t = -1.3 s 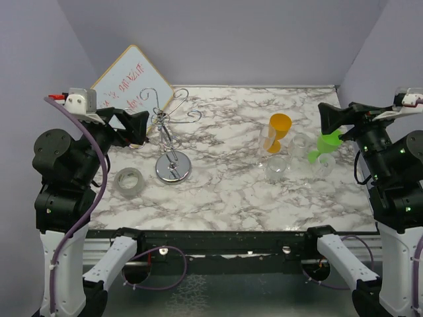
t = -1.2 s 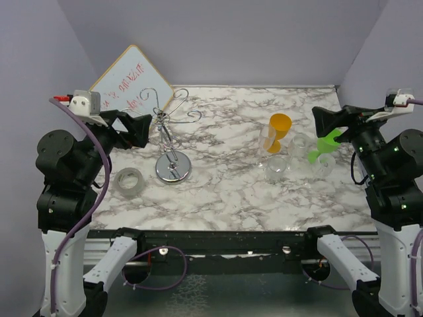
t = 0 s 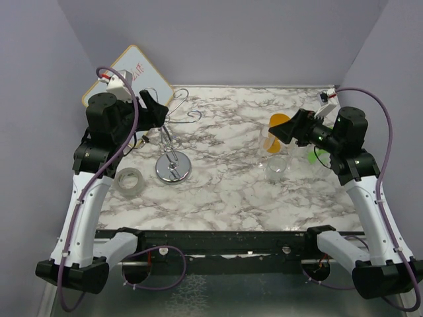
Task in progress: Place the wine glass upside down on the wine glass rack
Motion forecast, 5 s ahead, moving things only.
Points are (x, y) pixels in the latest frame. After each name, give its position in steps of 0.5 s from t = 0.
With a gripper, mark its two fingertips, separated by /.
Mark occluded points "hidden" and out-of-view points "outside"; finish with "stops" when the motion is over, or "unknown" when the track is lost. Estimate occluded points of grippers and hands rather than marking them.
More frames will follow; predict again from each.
chrome wine glass rack: (170, 135) (170, 134) (171, 134) (175, 129) (185, 120) (188, 116) stops
clear champagne flute: (266, 144) (266, 144) (266, 144) (266, 144) (266, 144) (266, 144) (266, 144) (266, 144) (258, 147) (230, 162) (212, 164)
robot's left gripper: (151, 109)/(167, 108) (155, 107)/(168, 107) (161, 109)/(169, 110) (170, 99)/(177, 100) (178, 88)/(184, 89) (183, 83)/(189, 84) (177, 75)/(196, 78) (151, 97)/(174, 102) (151, 159)/(171, 159) (174, 185)/(182, 171) (180, 172)/(179, 158)
robot's right gripper: (271, 128)/(284, 129) (271, 128)/(284, 129) (271, 128)/(284, 129) (271, 126)/(284, 127) (269, 129)/(282, 130) (261, 135)/(275, 134) (256, 132)/(267, 131) (258, 136)/(261, 135) (257, 136)/(258, 136) (233, 156)/(233, 156) (216, 153)/(216, 152)

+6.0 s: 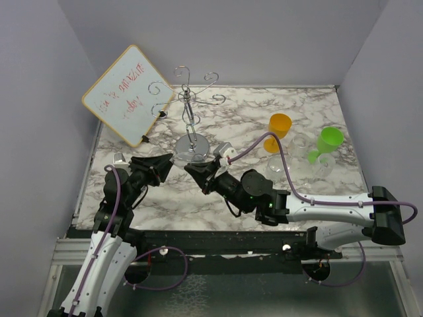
clear champagne flute: (184, 160) (182, 157) (180, 154) (178, 151) (175, 148) (174, 143) (172, 140) (171, 136) (169, 130) (163, 126) (156, 125)
robot's left gripper: (173, 159)/(172, 154) (172, 158)/(170, 154) (166, 151)/(166, 151) (166, 131)/(166, 131) (168, 134)/(168, 134) (182, 134)/(182, 134) (181, 132)/(181, 132) (177, 125)/(177, 125) (174, 119)/(174, 119) (166, 116)/(166, 116) (157, 113)/(157, 113)
robot's right gripper: (186, 165)/(186, 165) (186, 172)/(187, 172) (186, 180)/(198, 167) (208, 168)/(226, 158) (207, 145)/(228, 140) (204, 145)/(223, 142) (204, 148)/(223, 145) (203, 150)/(221, 146) stops

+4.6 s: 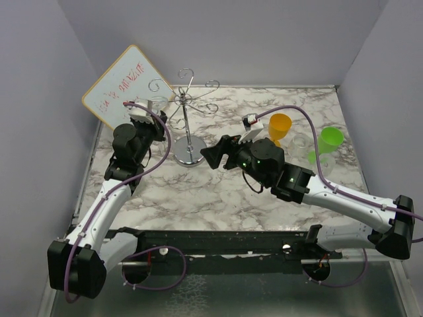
chrome wine glass rack: (186, 118) (184, 119) (178, 119) (176, 120) stops
clear champagne flute: (161, 125) (155, 124) (148, 127) (144, 129) (142, 130) (145, 133) (149, 135) stops
robot's left gripper: (164, 115)/(164, 115) (156, 113)/(156, 113) (152, 117)/(152, 117) (149, 120)/(149, 120) (143, 119)/(143, 119) (152, 122)/(152, 122) (149, 129)/(160, 130) (133, 145)/(158, 144) (128, 142)/(155, 147) (136, 118)/(163, 123) (158, 114)/(180, 121)
robot's right gripper: (202, 150)/(219, 146) (201, 151)/(218, 146) (201, 150)/(217, 146) (200, 151)/(217, 146) (198, 150)/(215, 145) (198, 150)/(214, 145) (198, 150)/(214, 145) (204, 154)/(222, 149) (245, 130)/(266, 131) (268, 122)/(282, 124) (266, 125)/(267, 125)

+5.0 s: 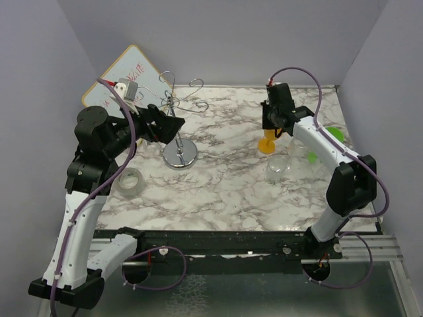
orange wine glass: (272, 129) (274, 106) (290, 93) (295, 97) (290, 96) (283, 96) (278, 95) (270, 96) (262, 97) (259, 97) (260, 100)
robot's left gripper: (163, 112)/(184, 119) (180, 90)/(192, 92) (225, 85)/(234, 77) (257, 89)/(268, 77) (256, 89)/(265, 78) (261, 84)/(267, 76) (264, 75)/(264, 74) (267, 72)/(267, 72) (264, 80)/(264, 80) (265, 86)/(265, 86) (265, 90)/(265, 90)
robot's right gripper: (265, 124)/(265, 124) (275, 99)/(275, 99) (300, 94)/(300, 94) (307, 102)/(307, 102) (307, 100)/(307, 100) (294, 102)/(294, 102) (291, 104)/(291, 104) (291, 119)/(294, 116) (293, 117)/(300, 115) (269, 98)/(271, 99) (268, 98)/(270, 101)

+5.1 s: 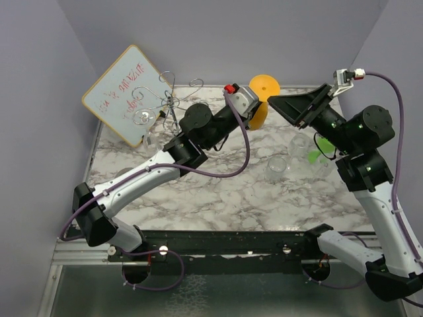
orange wine glass: (260, 102) (258, 110) (253, 105) (238, 90) (216, 71) (196, 79) (188, 91) (194, 93) (200, 94) (207, 95) (208, 95)
robot's left gripper: (266, 94)/(266, 94) (266, 103)/(266, 103) (240, 97)/(256, 114) (171, 102)/(200, 114) (138, 111)/(170, 117) (132, 113)/(165, 117) (127, 116)/(160, 118) stops
robot's right gripper: (270, 97)/(271, 100) (271, 96)/(271, 99) (264, 94)/(264, 94) (245, 76)/(245, 76) (214, 58)/(214, 58) (195, 67)/(195, 67) (183, 79)/(183, 79) (186, 87)/(187, 87) (195, 80)/(195, 80) (202, 81)/(202, 81) (203, 73)/(203, 73)

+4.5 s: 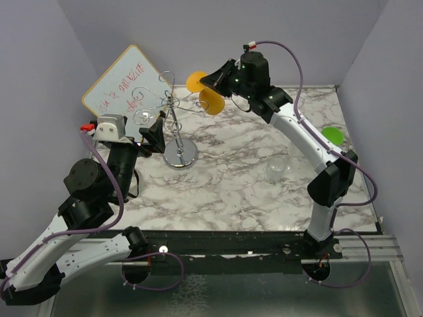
orange wine glass: (208, 94) (208, 95) (209, 96) (208, 97) (204, 98) (201, 99) stops
clear wine glass: (298, 149) (298, 149) (298, 149) (298, 149) (298, 149) (298, 149) (298, 149) (295, 147) (287, 134) (279, 120) (287, 110)
robot's left gripper: (130, 116)/(162, 119) (130, 117)/(163, 119) (131, 117)/(164, 120) (136, 118)/(168, 122) (150, 118)/(180, 127) (181, 123)/(206, 141) (202, 131)/(225, 147) (214, 138)/(235, 151) (216, 133)/(237, 146) (230, 119)/(251, 122) (255, 106)/(274, 101)
robot's right gripper: (202, 80)/(203, 80) (202, 73)/(202, 73) (200, 71)/(203, 72) (202, 72)/(205, 74) (211, 85)/(220, 89) (267, 120)/(285, 122) (291, 136)/(305, 138) (288, 139)/(293, 139) (284, 130)/(284, 130) (283, 115)/(283, 115) (304, 110)/(304, 110)

